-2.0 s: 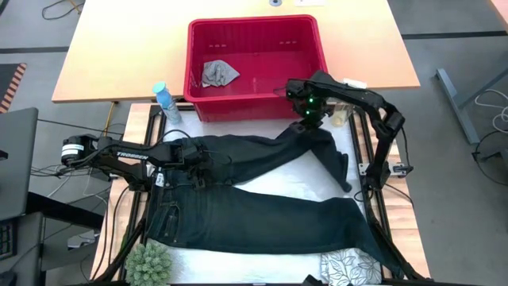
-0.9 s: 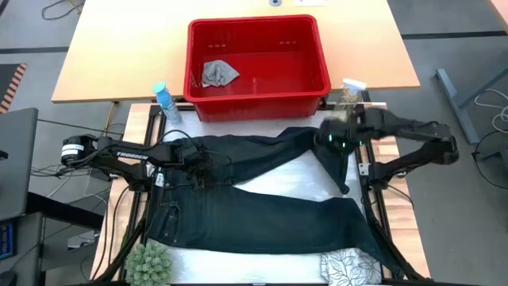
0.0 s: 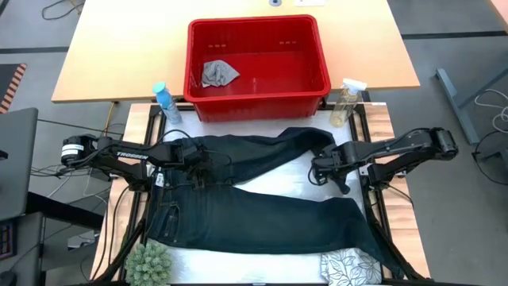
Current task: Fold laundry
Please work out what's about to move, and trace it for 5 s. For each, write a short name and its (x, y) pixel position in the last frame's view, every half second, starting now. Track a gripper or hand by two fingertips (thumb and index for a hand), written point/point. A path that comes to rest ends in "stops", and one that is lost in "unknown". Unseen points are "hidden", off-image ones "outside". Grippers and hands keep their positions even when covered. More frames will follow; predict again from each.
robot's left gripper: (208, 173)/(208, 173) (208, 173)/(208, 173) (208, 173)/(208, 173) (208, 173)/(208, 173) (208, 173)/(208, 173) (207, 174)/(207, 174) (208, 173)/(208, 173) (208, 173)/(208, 173) (218, 156)/(218, 156) (193, 135)/(197, 140) (187, 142)/(192, 148)
robot's right gripper: (334, 171)/(335, 171) (332, 167)/(333, 167) (332, 169)/(333, 169) (332, 148)/(333, 148) (342, 127)/(342, 127) (349, 120)/(350, 119) (358, 103)/(359, 103) (346, 114)/(349, 113) (338, 121)/(343, 119) (336, 120)/(342, 118) (333, 123)/(339, 120)

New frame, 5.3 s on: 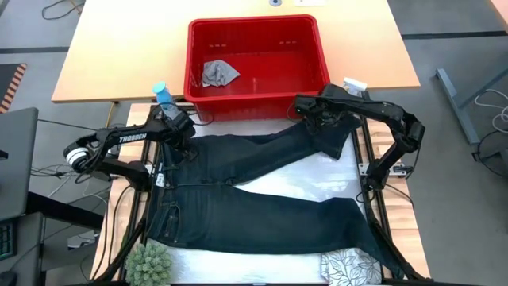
human hand: outside outside outside outside outside outside outside outside (317, 284)/(319, 281) (321, 284)/(321, 276) (329, 283)/(327, 271)
robot's left gripper: (185, 150)/(191, 155) (190, 149)/(191, 149) (186, 149)/(186, 149) (187, 149)/(192, 154) (181, 133)/(188, 141) (179, 139)/(185, 147) (183, 144)/(189, 151) (184, 148)/(184, 149) stops
robot's right gripper: (333, 123)/(338, 120) (329, 125)/(335, 122) (326, 130)/(326, 130) (320, 133)/(323, 130) (316, 134)/(319, 131) (314, 135)/(317, 132) (304, 139)/(306, 135) (289, 131)/(289, 127) (293, 133)/(290, 125) (297, 127)/(294, 118) (302, 123)/(301, 119)

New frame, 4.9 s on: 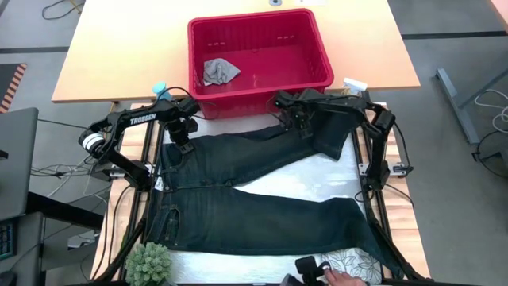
dark blue jeans: (257, 194) (257, 194) (259, 190) (259, 191) (258, 196) (258, 197) (257, 193) (256, 189) (258, 199) (267, 213) (268, 217)
robot's left gripper: (184, 148)/(184, 148) (182, 148)/(182, 148) (181, 139)/(181, 139) (184, 142)/(184, 142) (182, 151)/(182, 151) (183, 148)/(183, 148) (185, 134)/(185, 134) (181, 132)/(181, 132) (177, 154)/(177, 154) (172, 173)/(172, 173) (169, 189)/(169, 189)
robot's right gripper: (301, 124)/(299, 117) (304, 120)/(304, 120) (311, 114)/(311, 114) (306, 125)/(306, 125) (308, 146)/(308, 145) (309, 133)/(309, 133) (310, 123)/(310, 122) (307, 148)/(308, 148) (314, 185)/(314, 185) (337, 218)/(337, 218) (339, 227)/(339, 226)

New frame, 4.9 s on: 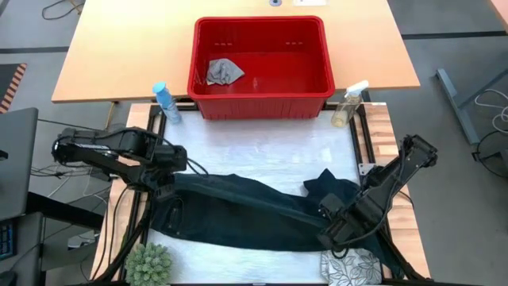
dark blue jeans: (268, 217) (269, 219) (270, 221) (270, 223) (270, 223) (270, 223) (270, 223) (276, 210) (281, 200) (279, 197) (278, 196)
robot's left gripper: (169, 187)/(169, 187) (167, 213)/(167, 213) (170, 220)/(170, 220) (169, 224)/(168, 230) (179, 217)/(177, 223) (174, 223)/(174, 223) (173, 225)/(173, 225) (178, 215)/(178, 215) (190, 183)/(190, 183) (197, 171)/(197, 171) (196, 201)/(196, 201)
robot's right gripper: (338, 226)/(338, 226) (338, 231)/(339, 230) (337, 248)/(337, 248) (337, 248)/(338, 247) (338, 246)/(339, 246) (337, 246)/(338, 246) (329, 242)/(329, 241) (321, 221)/(322, 221) (314, 191)/(315, 191) (308, 188)/(308, 188) (308, 195)/(308, 195)

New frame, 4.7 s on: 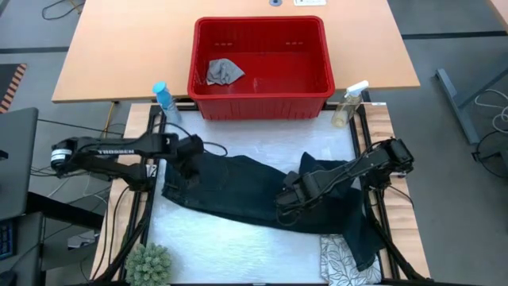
robot's left gripper: (200, 182)/(200, 182) (191, 205)/(191, 205) (179, 209)/(179, 209) (173, 206)/(173, 206) (169, 207)/(169, 207) stops
robot's right gripper: (306, 188)/(306, 188) (310, 206)/(310, 206) (323, 225)/(324, 223) (328, 229)/(329, 226) (335, 238)/(337, 233) (345, 217)/(350, 216) (345, 189)/(352, 190) (338, 172)/(346, 175) (333, 173)/(340, 177) (332, 174)/(332, 175) (345, 181)/(345, 181)

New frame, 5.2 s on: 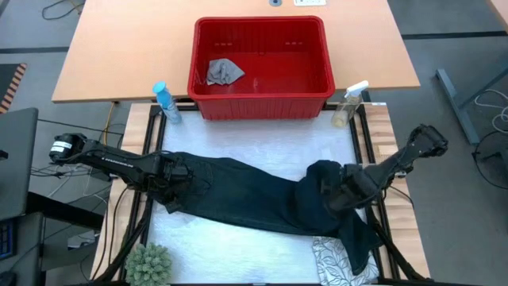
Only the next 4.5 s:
robot's right gripper: (345, 192)/(346, 192) (350, 222)/(351, 222) (394, 249)/(395, 249) (405, 249)/(409, 249) (375, 236)/(385, 235) (292, 160)/(296, 154) (295, 176)/(295, 169) (293, 184)/(293, 178) (303, 196)/(304, 188) (306, 195)/(306, 192)

